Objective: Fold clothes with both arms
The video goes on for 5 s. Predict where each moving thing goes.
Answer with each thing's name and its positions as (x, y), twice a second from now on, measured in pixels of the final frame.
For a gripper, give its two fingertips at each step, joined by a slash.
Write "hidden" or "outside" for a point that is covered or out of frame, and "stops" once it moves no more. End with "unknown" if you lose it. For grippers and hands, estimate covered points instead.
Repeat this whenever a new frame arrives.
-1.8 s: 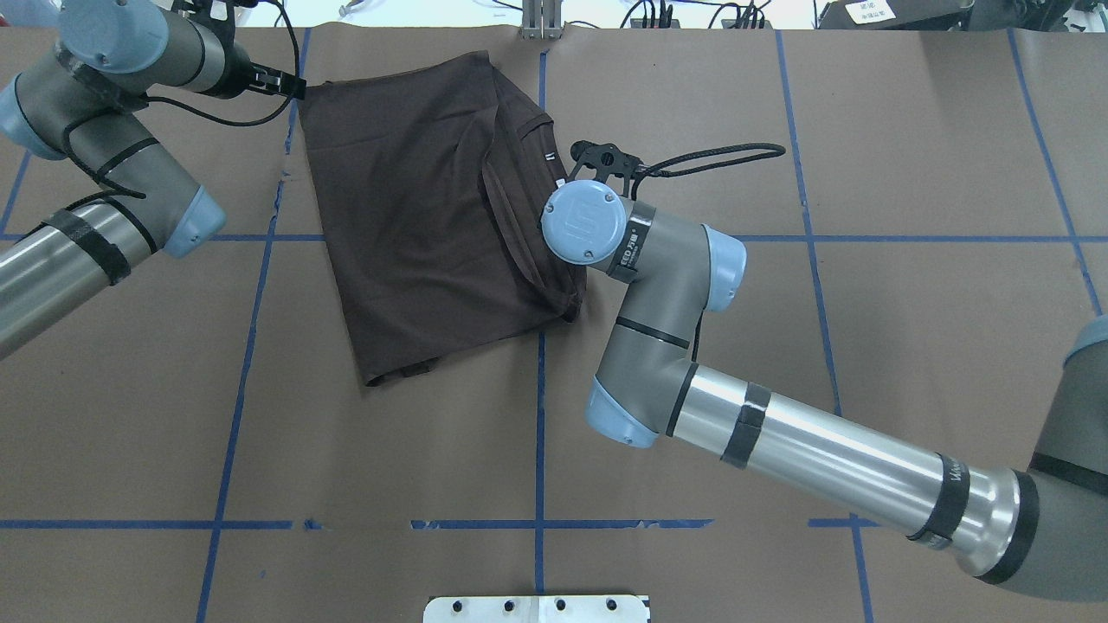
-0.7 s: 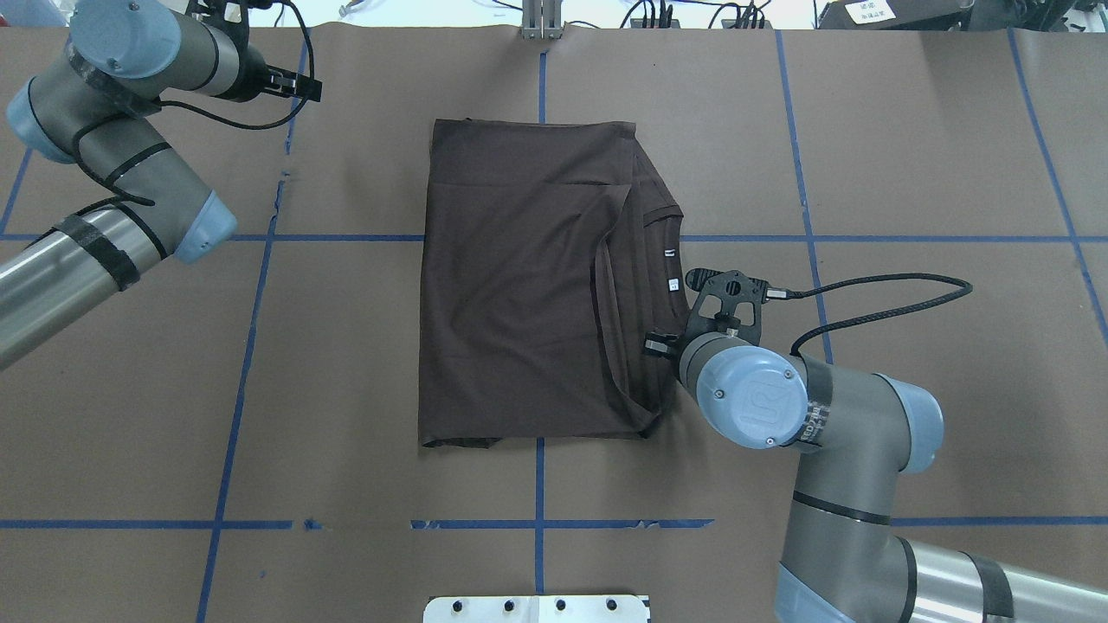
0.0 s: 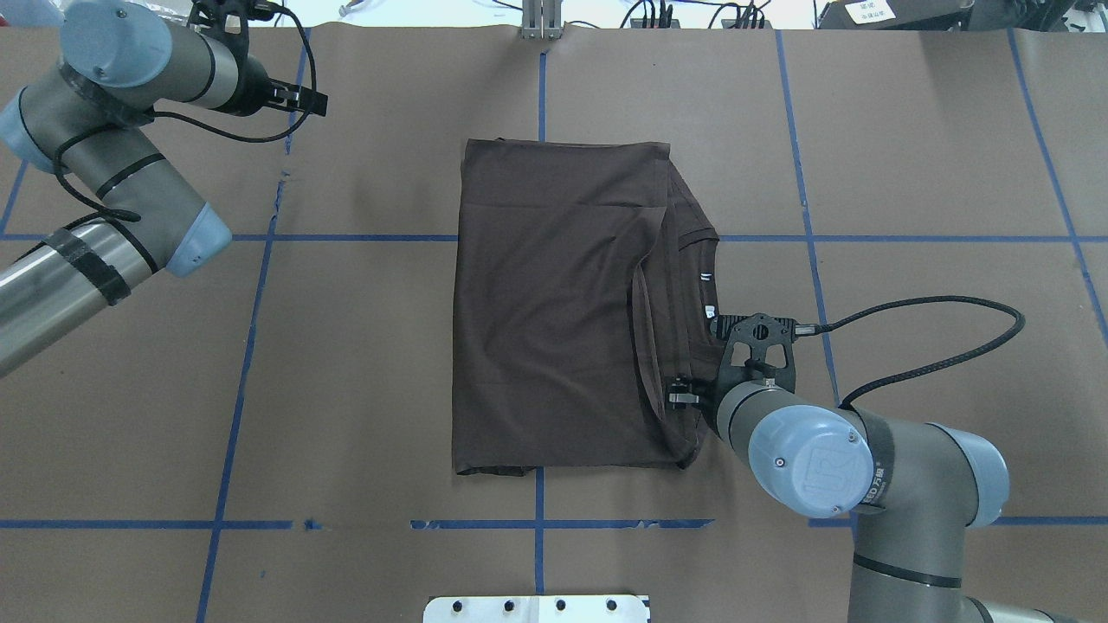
robot's left gripper: (267, 97)/(324, 109) (267, 115)/(322, 126) (259, 129)/(314, 137) (254, 134)/(309, 142) (253, 134)/(308, 142) (252, 135)/(307, 143) (252, 135)/(307, 143) (252, 135)/(307, 143) (254, 138)/(310, 146) (260, 138)/(315, 144) (325, 216)/(379, 211)
robot's right gripper: (686, 380)/(728, 382) (640, 427)/(702, 418) (648, 441)/(674, 433) (654, 430)/(669, 424) (655, 433)/(670, 426) (654, 436)/(660, 433) (660, 423)/(660, 423) (697, 427)/(698, 427) (714, 438)/(715, 438) (687, 437)/(720, 437) (683, 392)/(747, 397)

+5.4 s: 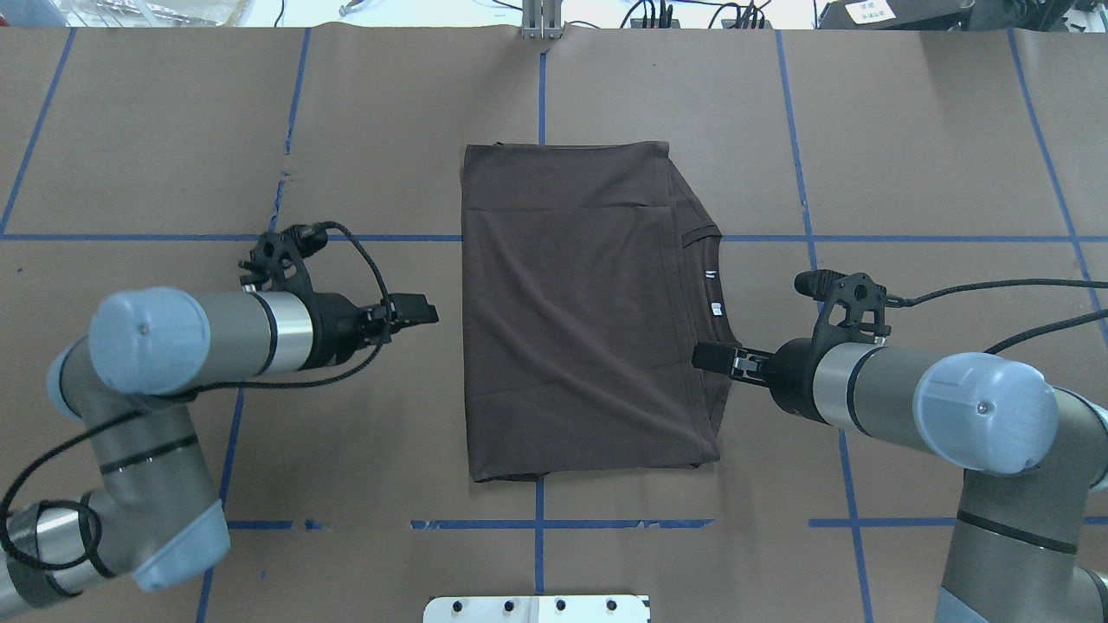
robot's left gripper: (392, 334)/(436, 316) (445, 424)/(473, 406) (457, 466)/(485, 448) (465, 474)/(493, 455) (472, 473)/(499, 454) (482, 469)/(504, 454) (493, 462)/(494, 461) (498, 461)/(500, 460) stops
robot's right gripper: (697, 356)/(759, 369) (702, 345)/(764, 360) (702, 345)/(764, 360) (701, 344)/(763, 360) (701, 344)/(763, 359) (701, 344)/(762, 359) (703, 344)/(762, 362) (682, 356)/(735, 382) (669, 388)/(727, 412) (669, 402)/(725, 423) (671, 403)/(724, 423)

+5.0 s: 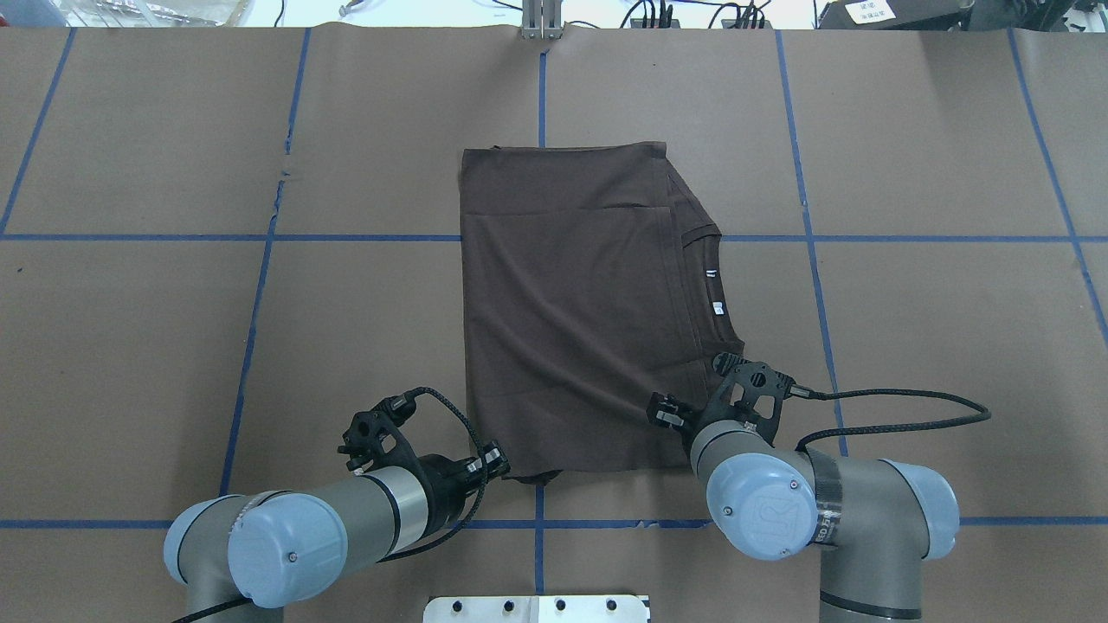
dark brown T-shirt: (589, 310) (589, 310) (588, 310) (587, 311) (583, 316) (562, 340) (547, 386) (545, 386) (544, 366) (545, 362) (545, 358)
robot's left gripper: (504, 463)/(505, 462) (505, 464)/(506, 462) (505, 463)/(506, 462) (505, 463)/(507, 462) (502, 463)/(504, 462) (476, 470)/(478, 469) (425, 490)/(427, 489) (423, 402)/(425, 401) (426, 312)/(428, 311) (428, 289)/(430, 289) (413, 291)/(437, 284)
robot's right gripper: (671, 403)/(724, 423) (673, 403)/(724, 422) (679, 406)/(711, 420) (683, 408)/(696, 414) (685, 409)/(688, 410) (673, 411)/(676, 413) (684, 478)/(688, 479) (654, 413)/(657, 414) (639, 324)/(642, 326) (628, 300)/(630, 302) (615, 298)/(628, 303)

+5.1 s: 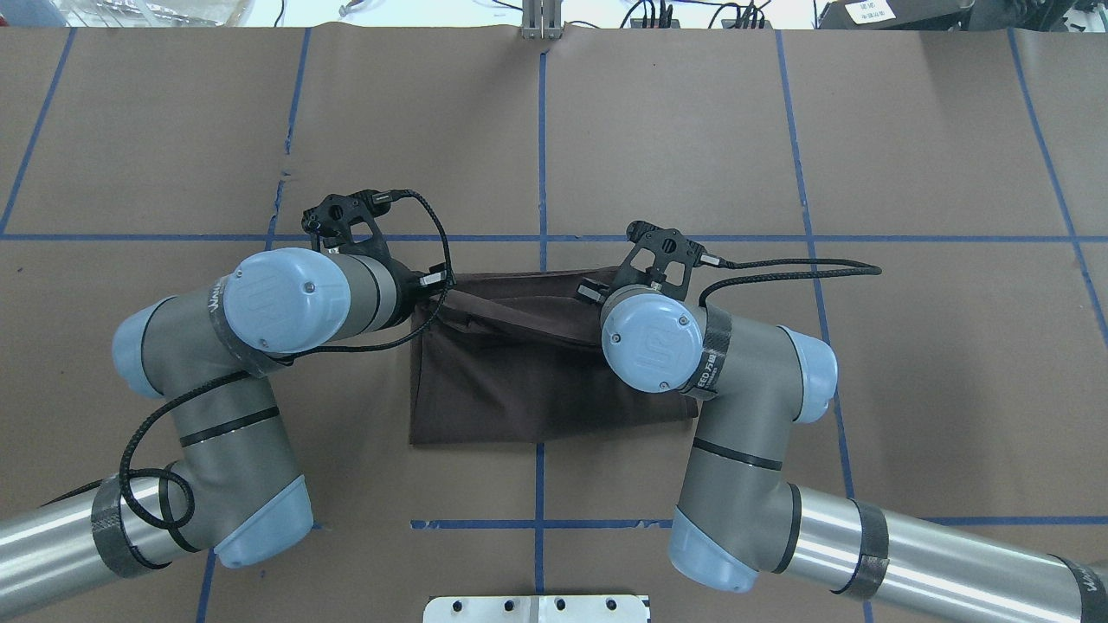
robot's left gripper: (405, 289)/(441, 281) (374, 276)/(440, 268) (374, 276)/(440, 267) (375, 275)/(441, 267) (377, 274)/(443, 265) (375, 277)/(442, 268) stops
robot's right gripper: (602, 296)/(626, 305) (553, 331)/(619, 342) (561, 358)/(626, 356) (566, 351)/(629, 348) (588, 292)/(650, 292) (603, 205)/(663, 207) (586, 206)/(649, 209) (586, 302)/(653, 302) (597, 338)/(662, 335) (608, 320)/(670, 316) (614, 256)/(674, 253)

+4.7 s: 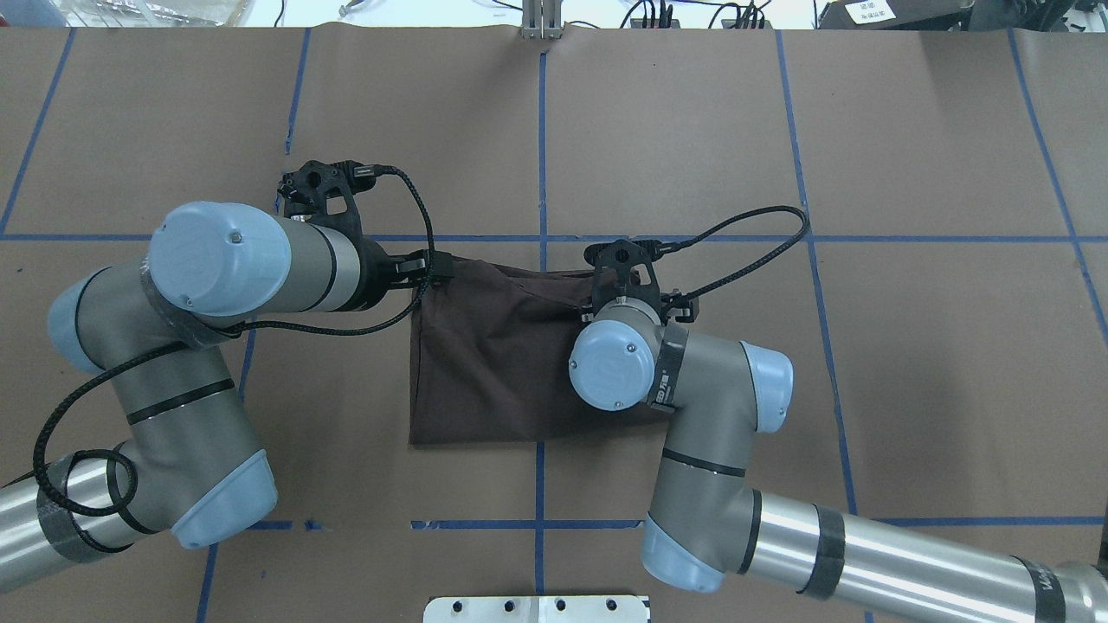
robot's left gripper: (376, 284)/(443, 273) (376, 285)/(442, 274) (388, 291)/(453, 281) (402, 290)/(465, 282) (395, 283)/(456, 279) (337, 240)/(398, 243) (304, 212)/(366, 219) (284, 211)/(350, 220) (109, 162)/(182, 189) outside outside
robot's right gripper: (612, 300)/(673, 296) (614, 228)/(672, 225) (612, 172)/(674, 174) (634, 158)/(703, 156) (644, 162)/(714, 160) (648, 167)/(717, 165) (652, 174)/(721, 171) (700, 172)/(770, 166) (893, 179)/(968, 160) outside outside

